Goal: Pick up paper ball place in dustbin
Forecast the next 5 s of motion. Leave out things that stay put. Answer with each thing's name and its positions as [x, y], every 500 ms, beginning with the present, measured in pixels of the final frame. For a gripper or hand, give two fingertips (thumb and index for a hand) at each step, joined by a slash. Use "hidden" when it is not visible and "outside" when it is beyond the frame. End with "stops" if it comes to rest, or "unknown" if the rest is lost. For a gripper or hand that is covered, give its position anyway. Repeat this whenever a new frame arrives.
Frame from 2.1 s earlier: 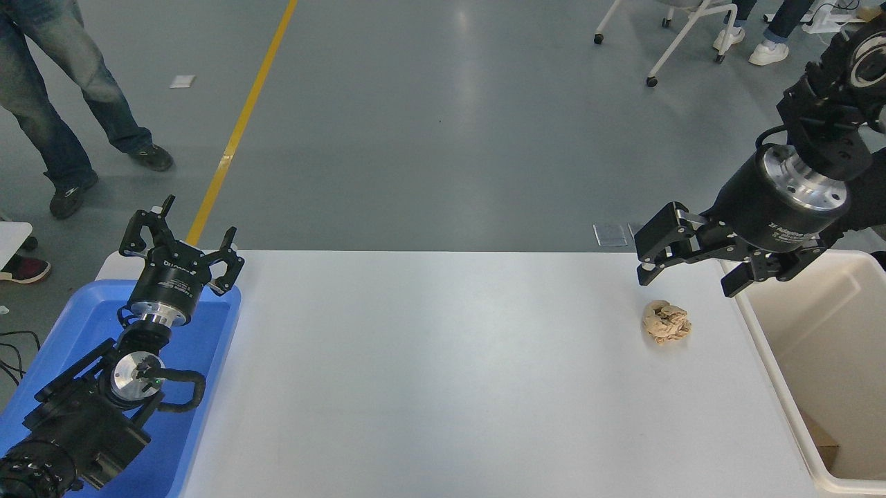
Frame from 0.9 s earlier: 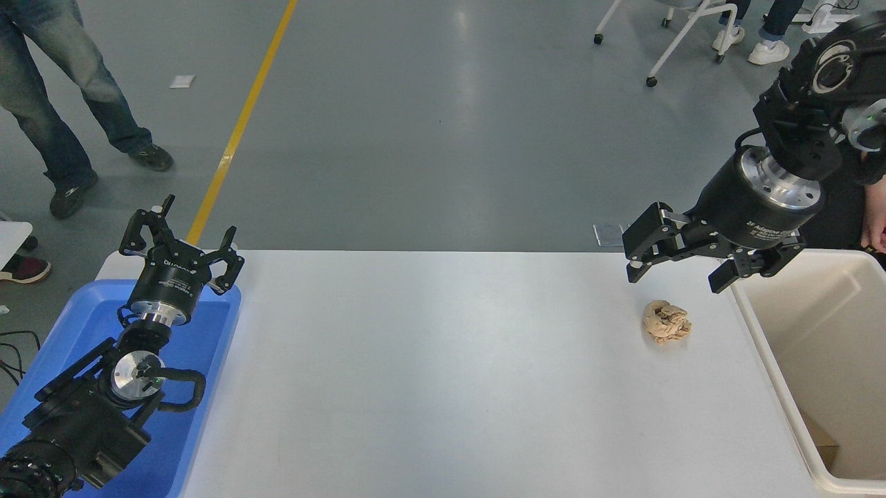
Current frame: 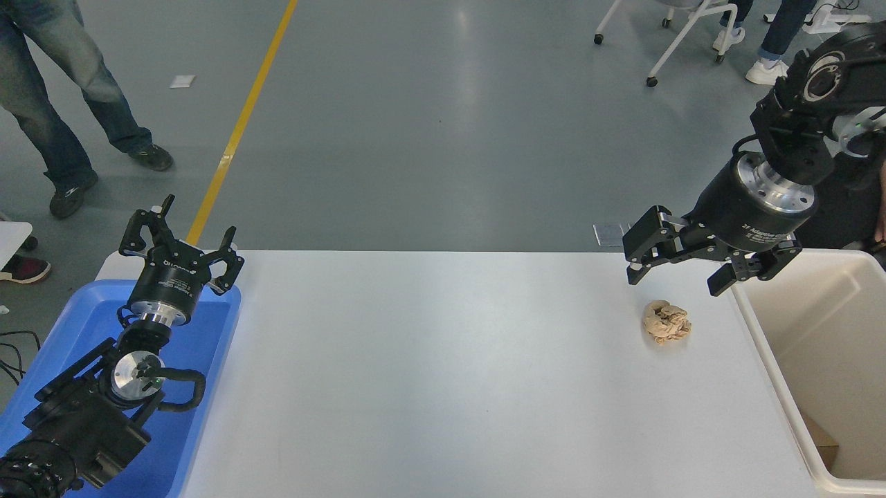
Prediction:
crumpled brown paper ball: [667, 322] [667, 322] [667, 322] [667, 322] [667, 322] [667, 322] [666, 322] [662, 321] [684, 296] [739, 233] [777, 182]
bystander's hand: outside outside outside outside outside outside outside [875, 243]/[883, 250] outside outside [856, 216]/[865, 223]
robot's right gripper: [634, 274]/[709, 285] [649, 236]/[718, 253] [683, 212]/[745, 231] [675, 240]/[730, 261] [663, 269]/[714, 292] [652, 295]/[700, 321] [663, 306]/[681, 316] [660, 314]/[660, 314] [674, 294]/[674, 294] [746, 230]/[746, 230] [785, 164]/[785, 164]

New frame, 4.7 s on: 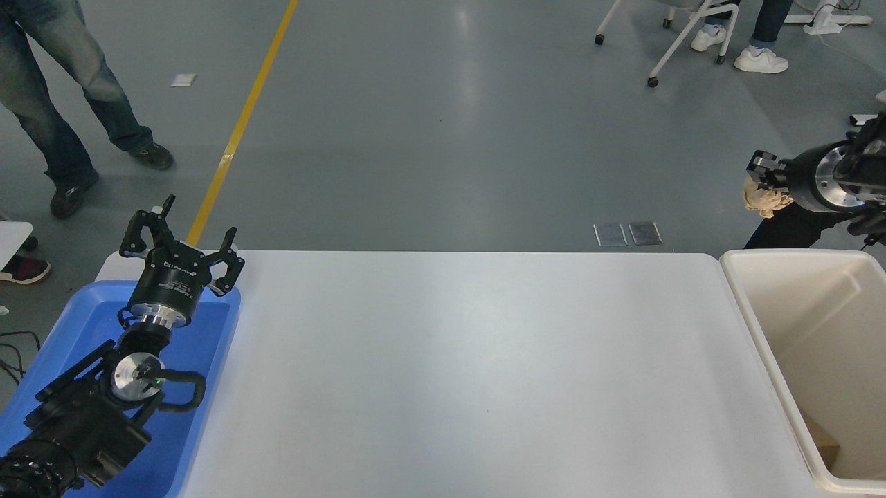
crumpled brown paper ball: [767, 195] [785, 172] [838, 173] hidden hidden hidden hidden hidden hidden hidden hidden
robot's right gripper: [769, 191]/[769, 191] [789, 159]/[789, 159] [851, 159]/[851, 159] outside outside [872, 351]/outside [863, 338]/outside [832, 250]/[880, 294] [729, 185]/[783, 217] [675, 221]/[744, 244] [655, 232]/[732, 250]

